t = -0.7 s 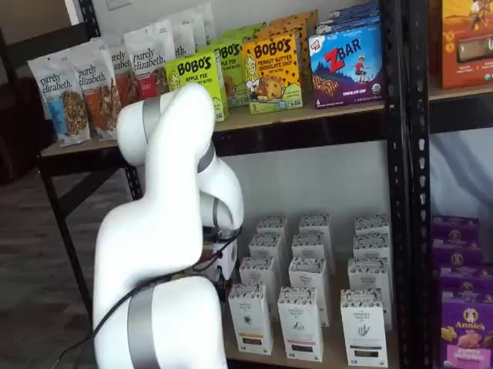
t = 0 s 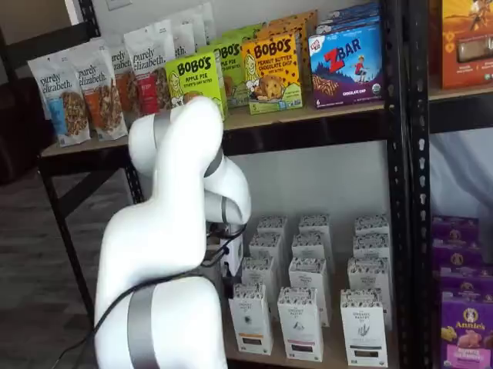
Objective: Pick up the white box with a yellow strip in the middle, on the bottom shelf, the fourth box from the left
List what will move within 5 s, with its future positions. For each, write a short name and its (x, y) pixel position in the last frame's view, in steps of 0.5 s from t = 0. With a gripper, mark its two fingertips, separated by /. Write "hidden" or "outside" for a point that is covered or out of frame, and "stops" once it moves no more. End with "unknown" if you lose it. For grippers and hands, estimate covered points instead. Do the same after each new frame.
white box with yellow strip: (250, 319) (250, 319) (250, 319) (250, 319) (250, 319) (250, 319) (250, 319) (250, 319) (247, 322) (242, 327) (236, 332)
gripper: (230, 290)/(237, 270) (239, 290)/(246, 270) (243, 293)/(250, 275) (245, 299)/(252, 280) (246, 303)/(253, 284) (246, 305)/(252, 286) (247, 305)/(252, 289) (247, 305)/(252, 290) (248, 304)/(251, 294) (245, 308)/(248, 298) (235, 314)/(238, 303)

